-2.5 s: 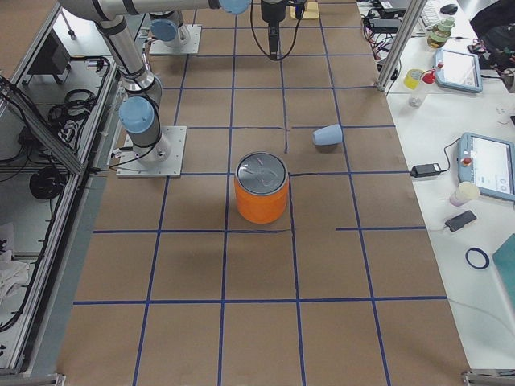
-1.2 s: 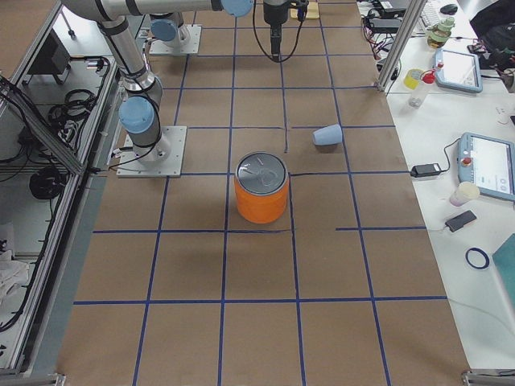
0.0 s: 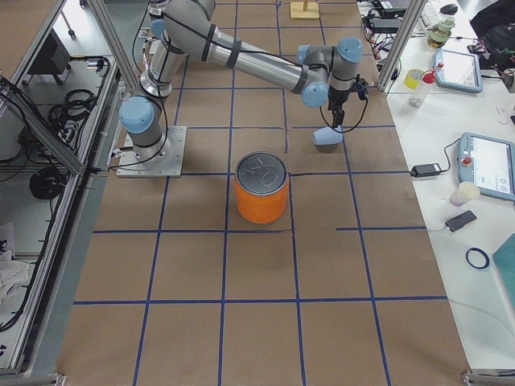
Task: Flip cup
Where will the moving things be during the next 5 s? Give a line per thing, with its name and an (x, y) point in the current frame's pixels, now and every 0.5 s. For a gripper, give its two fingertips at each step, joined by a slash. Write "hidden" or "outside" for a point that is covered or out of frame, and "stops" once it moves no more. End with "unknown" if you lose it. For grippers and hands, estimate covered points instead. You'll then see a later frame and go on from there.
light blue cup: (327, 135) (327, 135) (324, 122) (320, 106) (316, 91) (309, 80) (301, 72) (295, 73) stops
robot's right gripper: (330, 111)/(334, 128) (328, 125)/(332, 141) (328, 130)/(333, 145) (329, 121)/(334, 134) (316, 87)/(326, 97) (300, 70)/(314, 74) (293, 72)/(308, 70) (284, 75)/(299, 73) (283, 74)/(300, 72) (286, 67)/(304, 64) (289, 54)/(310, 53)

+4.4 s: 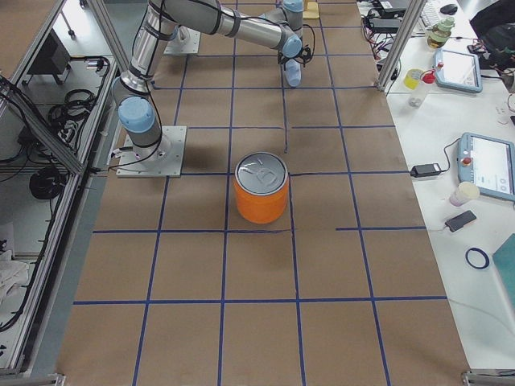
light blue cup: (293, 73) (292, 73) (291, 73) (291, 73) (291, 73) (291, 73) (291, 73) (292, 73) (293, 73) (296, 68) (302, 55)
robot's left gripper: outside outside outside/(284, 0) (286, 25)/(289, 22) (290, 47)/(293, 41) (293, 59)/(296, 53) (292, 67)/(295, 60) (291, 68)/(297, 60) (294, 68)/(296, 65) (297, 63)/(297, 63) (308, 50)/(308, 50)
robot's right gripper: (285, 69)/(302, 66) (290, 57)/(309, 55) (285, 42)/(306, 47) (285, 39)/(300, 50) stops

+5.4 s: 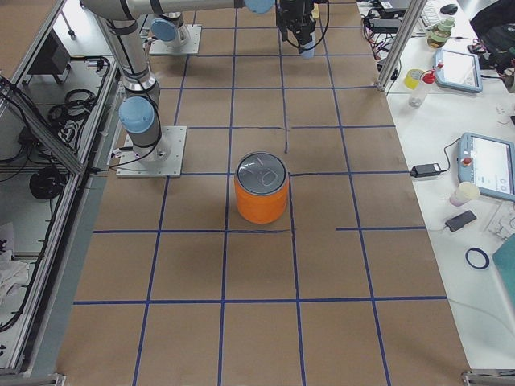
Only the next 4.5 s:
light blue cup: (307, 45) (308, 34) (312, 30) stops
robot's left gripper: (309, 42)/(309, 42) (308, 27)/(308, 27) (311, 23)/(311, 23) (310, 32)/(310, 33) (310, 32)/(310, 33) (308, 31)/(308, 32) (306, 21)/(305, 29) outside/(296, 2) outside outside
robot's right gripper: (286, 41)/(301, 52) (285, 41)/(301, 52) (285, 41)/(300, 52) (286, 41)/(301, 52) (286, 41)/(301, 52) (286, 41)/(301, 52) (286, 41)/(299, 53) (285, 39)/(290, 54) stops

